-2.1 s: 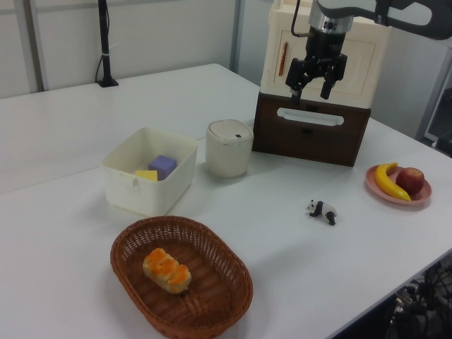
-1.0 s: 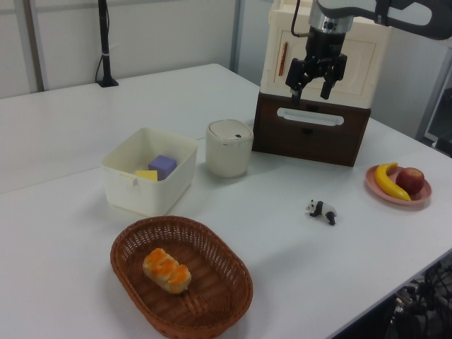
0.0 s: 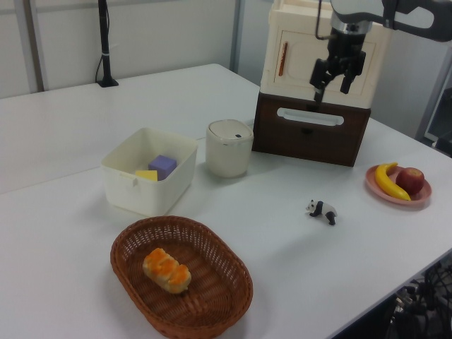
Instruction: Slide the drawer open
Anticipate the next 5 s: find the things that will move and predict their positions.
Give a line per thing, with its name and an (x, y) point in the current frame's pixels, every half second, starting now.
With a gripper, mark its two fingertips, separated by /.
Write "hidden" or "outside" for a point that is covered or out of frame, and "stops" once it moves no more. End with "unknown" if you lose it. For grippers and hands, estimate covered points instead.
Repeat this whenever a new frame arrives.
gripper: (344, 93)/(321, 102) (343, 97)/(334, 113) (332, 108)/(324, 125) (328, 111)/(321, 129) (325, 114)/(318, 132) (329, 112)/(321, 130) (328, 114)/(324, 132) (325, 119)/(322, 137) (325, 113)/(322, 131) (324, 114)/(320, 132) (321, 116)/(317, 134)

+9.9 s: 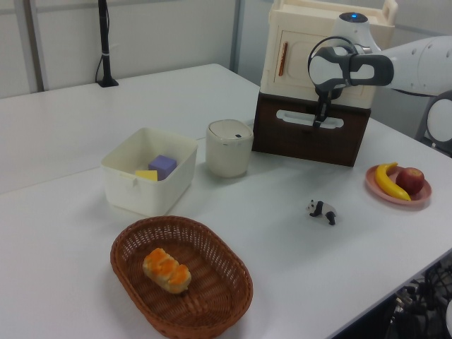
brown drawer with white handle: (312, 117) (312, 118) (312, 119) (312, 120) (313, 121) (313, 121) (312, 122) (312, 124) stops
gripper: (317, 123)/(317, 125) (317, 124)/(317, 126) (317, 125)/(317, 127) (317, 127)/(317, 129) (318, 127)/(318, 129) (319, 128)/(319, 130) (318, 130)/(318, 132) (316, 134)/(316, 135) (316, 136)/(316, 138) stops

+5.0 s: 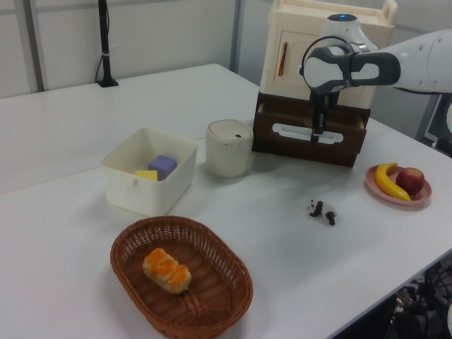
gripper: (315, 138)/(315, 140) (315, 138)/(315, 140) (309, 137)/(309, 144) (308, 137)/(309, 143) (309, 134)/(309, 138) (311, 131)/(311, 136) (324, 113)/(318, 120) (316, 111)/(289, 118) (324, 99)/(296, 104) (316, 102)/(287, 105) (314, 104)/(285, 107)

